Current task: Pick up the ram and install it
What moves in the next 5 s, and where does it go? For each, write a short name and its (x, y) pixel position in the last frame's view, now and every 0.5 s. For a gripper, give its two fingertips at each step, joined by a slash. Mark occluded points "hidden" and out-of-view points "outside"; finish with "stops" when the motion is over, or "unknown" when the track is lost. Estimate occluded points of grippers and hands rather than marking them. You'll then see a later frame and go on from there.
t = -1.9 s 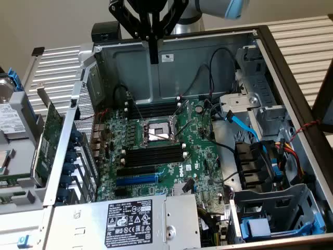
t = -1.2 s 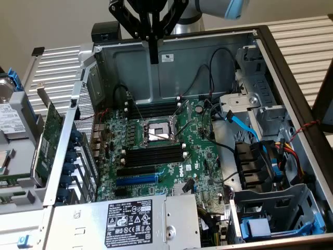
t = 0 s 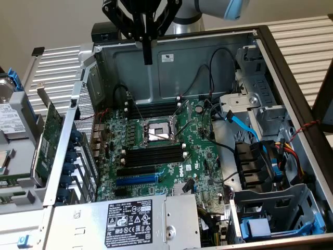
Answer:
black two-finger robot gripper: (146, 65)/(150, 64) (135, 66)/(140, 66) (123, 67)/(128, 67) (111, 69)/(115, 68) (98, 70)/(103, 70) (86, 71)/(90, 71) (73, 73)/(77, 73) (60, 75)/(64, 74) (48, 76)/(52, 76) (35, 78)/(39, 77) (23, 79)/(27, 79)

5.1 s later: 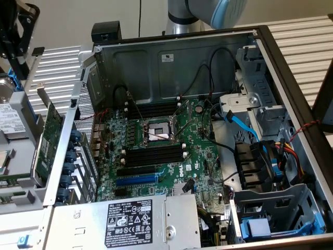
black two-finger robot gripper: (20, 80)/(24, 79) (8, 81)/(12, 81) outside outside outside outside outside outside outside outside outside

